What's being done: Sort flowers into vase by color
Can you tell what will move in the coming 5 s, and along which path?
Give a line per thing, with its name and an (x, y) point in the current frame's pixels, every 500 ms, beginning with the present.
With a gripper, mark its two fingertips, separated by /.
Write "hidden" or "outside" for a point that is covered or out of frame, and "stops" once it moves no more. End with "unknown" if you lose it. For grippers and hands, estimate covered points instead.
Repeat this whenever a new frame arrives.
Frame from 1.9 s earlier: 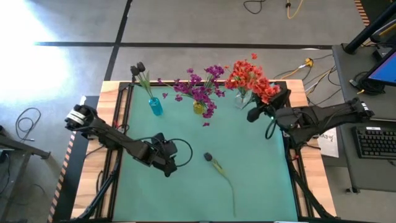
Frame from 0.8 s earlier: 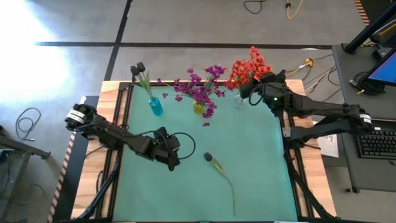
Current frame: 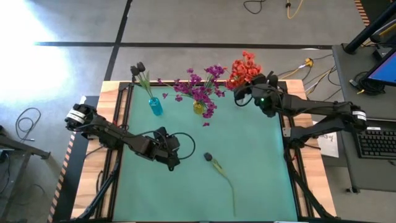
orange flower sprig: (246, 74) (246, 74) (245, 75) (245, 81) (246, 85) (251, 89) stops
robot's left gripper: (175, 140)/(178, 147) (175, 140)/(178, 147) (175, 140)/(178, 147) (175, 140)/(178, 147) (175, 140)/(178, 147) (175, 140)/(178, 148) (177, 141)/(180, 149) (177, 141)/(180, 149) (178, 142)/(181, 150) (178, 152)/(181, 160) (172, 170)/(175, 178)
robot's right gripper: (247, 75)/(248, 75) (247, 76)/(247, 76) (245, 77)/(248, 76) (242, 85)/(252, 81) (244, 93)/(256, 88) (243, 103)/(254, 97) (245, 109)/(256, 104) (242, 127)/(251, 120) (229, 152)/(236, 144) (217, 174)/(224, 163) (214, 173)/(219, 166)

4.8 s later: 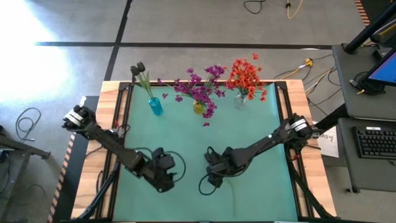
black tulip: (222, 174) (221, 172) (217, 169) (207, 162) (201, 157) (200, 155) (198, 149) (189, 138) (177, 126) (162, 109) (150, 94)
robot's left gripper: (174, 164)/(177, 173) (171, 172)/(173, 181) (183, 173)/(184, 183) (192, 157)/(195, 167) (200, 148)/(202, 158) (202, 146)/(203, 151) (202, 143)/(202, 144) (195, 134)/(195, 134) (178, 123)/(178, 123) (159, 105)/(159, 105) (149, 87)/(149, 87)
robot's right gripper: (214, 174)/(220, 164) (216, 170)/(217, 169) (210, 162)/(210, 162) (200, 157)/(200, 157) (198, 152)/(198, 152) (196, 150)/(196, 150) (195, 144)/(195, 144) (191, 140)/(192, 134) (194, 141)/(197, 128) stops

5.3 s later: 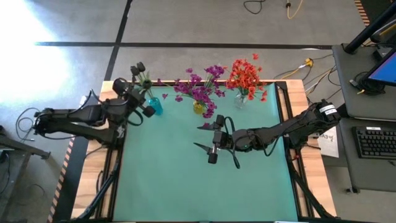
black tulip: (150, 92) (152, 90) (150, 85) (152, 88) (154, 90) (153, 94) (151, 98) (153, 99) (159, 96) (163, 95) (164, 94)
robot's left gripper: (148, 85)/(148, 85) (148, 82)/(148, 82) (148, 77)/(148, 77) (150, 81)/(150, 81) (151, 83)/(153, 85) (149, 85)/(156, 91) (142, 86)/(152, 93) (146, 92)/(155, 98) (141, 94)/(151, 100) (145, 104)/(153, 112) (152, 127)/(155, 140)
robot's right gripper: (195, 142)/(198, 128) (195, 142)/(198, 128) (195, 142)/(198, 128) (195, 141)/(198, 128) (195, 141)/(198, 128) (195, 141)/(198, 128) (195, 141)/(198, 128) (195, 141)/(198, 128) (195, 140)/(198, 127) (195, 142)/(198, 128) (209, 138)/(211, 124)

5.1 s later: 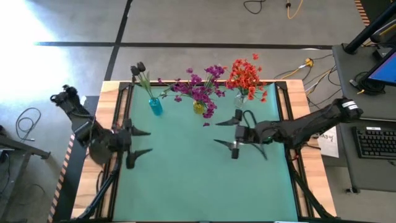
robot's left gripper: (151, 134)/(153, 148) (149, 143)/(150, 156) (147, 134)/(148, 147) (147, 130)/(148, 141) (144, 127)/(145, 135) (145, 125)/(146, 132) (148, 120)/(150, 128) (149, 122)/(150, 129) (153, 130)/(154, 137) (153, 126)/(155, 133) (153, 126)/(155, 133)
robot's right gripper: (214, 139)/(215, 125) (235, 137)/(235, 123) (239, 126)/(241, 113) (239, 123)/(241, 111) (249, 123)/(250, 112) (253, 122)/(254, 110) (253, 122)/(254, 110) (256, 122)/(258, 110) (252, 123)/(254, 113) stops

